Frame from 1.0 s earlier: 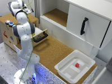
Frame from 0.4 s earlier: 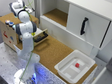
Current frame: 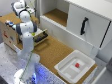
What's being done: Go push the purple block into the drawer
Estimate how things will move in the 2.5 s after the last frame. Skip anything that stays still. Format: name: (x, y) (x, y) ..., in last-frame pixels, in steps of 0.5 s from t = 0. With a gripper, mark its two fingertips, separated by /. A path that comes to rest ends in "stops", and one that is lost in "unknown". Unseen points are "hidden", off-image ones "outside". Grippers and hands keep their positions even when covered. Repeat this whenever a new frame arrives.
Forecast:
gripper: (26, 18)/(25, 18) (26, 19)/(26, 19) (27, 20)/(27, 20) (28, 20)/(28, 20) (28, 19)/(28, 19) (31, 18)/(28, 18)

